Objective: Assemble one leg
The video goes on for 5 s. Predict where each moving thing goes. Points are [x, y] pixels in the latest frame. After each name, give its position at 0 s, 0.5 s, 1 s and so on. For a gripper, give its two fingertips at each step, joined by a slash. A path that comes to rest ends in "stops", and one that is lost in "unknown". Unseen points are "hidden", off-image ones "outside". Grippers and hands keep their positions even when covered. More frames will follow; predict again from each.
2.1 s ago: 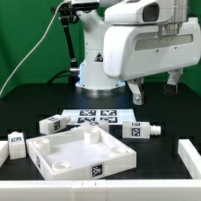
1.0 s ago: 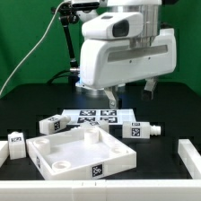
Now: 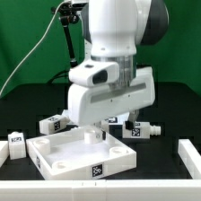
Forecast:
white square tabletop: [81, 153] [82, 153] [89, 152] [99, 153] [122, 153] [128, 154] stops
gripper: [103, 139]/[127, 131] [106, 148]/[126, 139] [115, 143]/[118, 142] [124, 143]/[126, 142] [151, 143]/[153, 142] [155, 146]/[157, 145] [156, 144]/[157, 143] [114, 113]/[136, 107] [72, 109]/[97, 103] [65, 110]/[96, 106] [33, 108]/[62, 109]

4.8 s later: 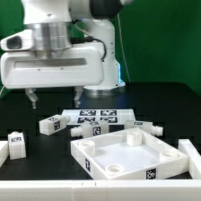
white table leg: [54, 124] [54, 124] [54, 124] [54, 124] [54, 124] [54, 124] [54, 124] [55, 124] [59, 116] [71, 104] [71, 107]
gripper: [42, 109]/[73, 107] [35, 108]/[62, 110] [27, 115]/[50, 118] [30, 115]/[52, 117] [32, 117]/[53, 119] [34, 119]/[55, 122] [37, 122]/[58, 125] [38, 125]/[55, 127] [44, 121]/[54, 122] [62, 99]/[73, 98] [60, 104]/[72, 103]

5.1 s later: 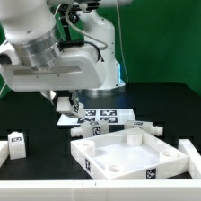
white table leg: [70, 108] [84, 111] [87, 114] [141, 113] [141, 114] [169, 121] [167, 130] [166, 134] [168, 137] stops
gripper: [59, 104]/[71, 104] [74, 104]/[88, 103] [76, 101]/[91, 101] [128, 99]/[144, 97] [127, 99]/[143, 98] [160, 104]/[176, 102] [158, 114]/[175, 113] [157, 119]/[174, 118] [159, 122]/[175, 121] [153, 117]/[184, 115] [151, 109]/[188, 105]

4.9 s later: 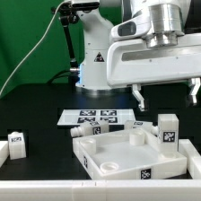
gripper: [150, 109]/[187, 106] [146, 109]/[184, 107] [142, 113]/[180, 112] [146, 123]/[184, 122] [160, 125]/[176, 125] [160, 124]/[177, 126] [164, 123]/[176, 126] [167, 122]/[177, 128] [161, 121]/[189, 129] [155, 124]/[192, 127] [149, 127]/[186, 124]

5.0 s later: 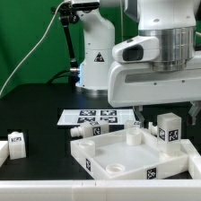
white square tabletop: [129, 154] [128, 154] [130, 154] [138, 153] [145, 151] stops
white table leg: [169, 136] [168, 137] [169, 137] [171, 137] [175, 137] stops
gripper: [149, 127]/[186, 124] [159, 127]/[175, 125] [160, 126]/[177, 126] [165, 125]/[180, 128] [171, 125]/[182, 129] [162, 122]/[195, 129] [157, 124]/[196, 126] [157, 128]/[193, 125] [166, 128]/[182, 125] [166, 127]/[182, 126] [168, 126]/[184, 127]

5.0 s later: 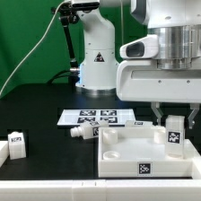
gripper: [168, 126]/[184, 127] [168, 126]/[181, 129] [171, 125]/[181, 130] [165, 123]/[193, 131] [160, 126]/[197, 128] [158, 129]/[196, 127] [168, 128]/[185, 128] [169, 128]/[184, 129] [177, 127]/[186, 131] [173, 125]/[189, 132] [166, 125]/[198, 131]

